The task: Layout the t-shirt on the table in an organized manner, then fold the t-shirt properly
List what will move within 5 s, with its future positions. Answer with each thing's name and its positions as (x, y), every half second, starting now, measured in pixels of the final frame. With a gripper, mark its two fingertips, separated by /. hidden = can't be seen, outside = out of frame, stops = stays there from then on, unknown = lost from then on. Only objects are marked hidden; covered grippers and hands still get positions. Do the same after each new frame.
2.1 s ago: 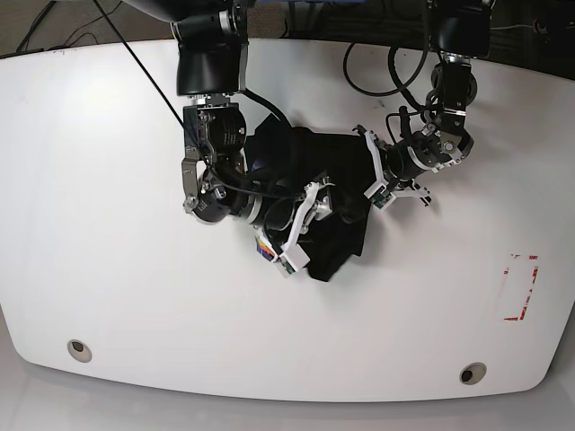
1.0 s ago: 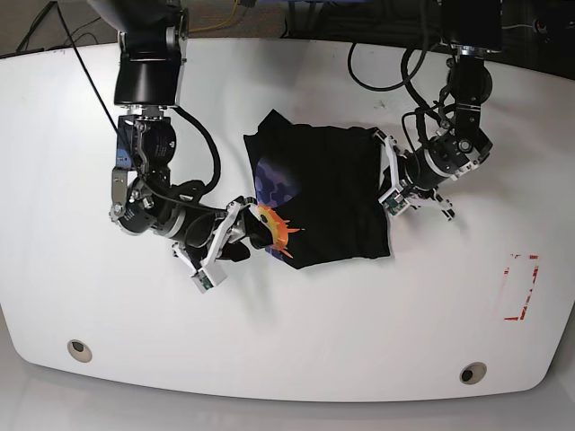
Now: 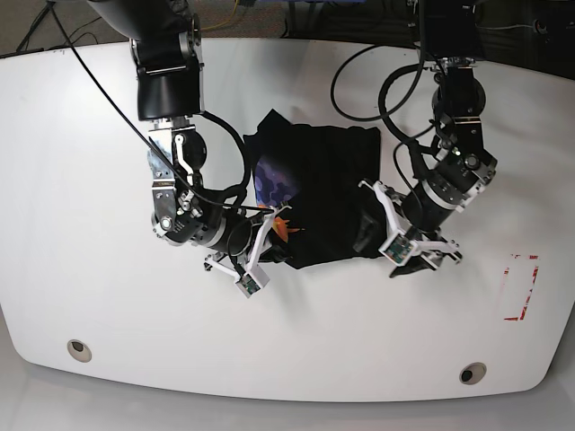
black printed t-shirt: (321, 192) (321, 192) (327, 189) (333, 188) (337, 190) (341, 193) stops
robot's left gripper: (385, 268)/(356, 245) (324, 191)/(311, 176) (348, 167)/(339, 157) (382, 179)/(372, 169) (392, 195)/(383, 185) (364, 230)/(353, 219) (357, 198)/(346, 188) (368, 180)/(357, 171) (377, 187)/(367, 178) (383, 215)/(372, 205) (349, 249)/(344, 246)
robot's right gripper: (284, 259)/(284, 260) (290, 273)/(289, 273) (292, 257)/(292, 257) (282, 222)/(281, 223) (263, 213)/(262, 213) (279, 252)/(278, 253) (315, 252)/(315, 253) (309, 226)/(308, 226) (296, 199)/(296, 200) (287, 223)/(287, 223) (252, 243)/(252, 244)

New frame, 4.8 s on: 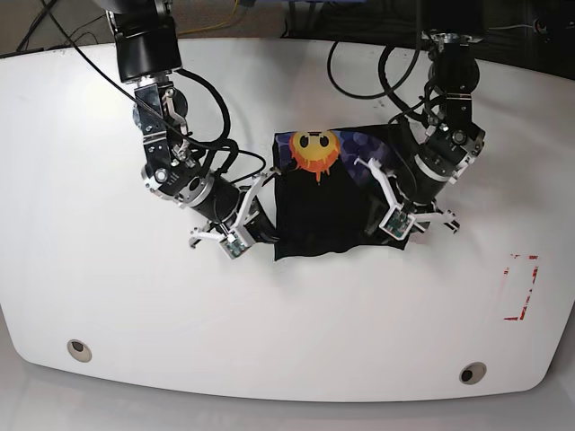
black printed t-shirt: (342, 189) (342, 189) (349, 187) (401, 182) (449, 170) (477, 161) (481, 160) (483, 160) (510, 167) (527, 171) (528, 171)
robot's left gripper: (379, 242)/(368, 235) (305, 225)/(301, 221) (317, 211)/(314, 208) (372, 208)/(368, 205) (419, 185)/(415, 183) (454, 194)/(450, 192) (404, 188)/(400, 185) (401, 157)/(397, 154) (471, 153)/(467, 151) (481, 154)/(476, 152) (472, 209)/(468, 207)
robot's right gripper: (272, 243)/(272, 243) (246, 239)/(246, 239) (229, 231)/(228, 231) (217, 227)/(216, 227) (208, 216)/(208, 217) (209, 209)/(209, 209) (209, 208)/(208, 209) (210, 208)/(209, 208) (216, 197)/(215, 198) stops

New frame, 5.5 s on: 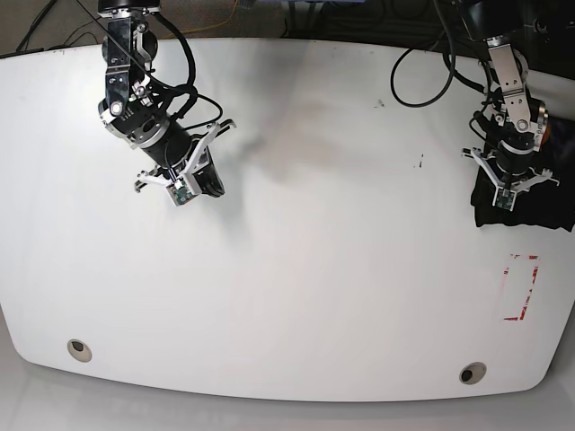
black printed t-shirt: (529, 171) (537, 158) (545, 144) stops
robot's left gripper: (502, 209)/(498, 207) (529, 194)/(524, 193) (550, 166)/(546, 166) (549, 174)/(545, 174) (508, 230)/(503, 229) (419, 210)/(417, 209) (394, 144)/(392, 143) (392, 74)/(390, 73) (396, 31)/(395, 30) outside outside
robot's right gripper: (219, 197)/(218, 197) (218, 196)/(218, 196) (219, 195)/(218, 195) (219, 191)/(219, 191) (182, 214)/(181, 214) (159, 202)/(158, 202) (151, 149)/(151, 149) (150, 87)/(149, 87) (154, 33)/(154, 33) outside outside

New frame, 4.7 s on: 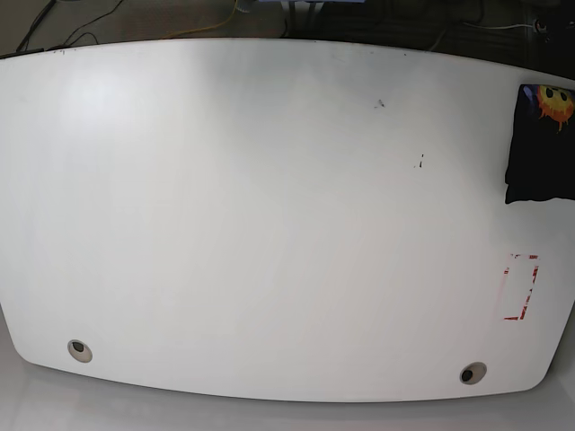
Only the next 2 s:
robot's left gripper: outside (414, 4)/(413, 4) outside outside outside

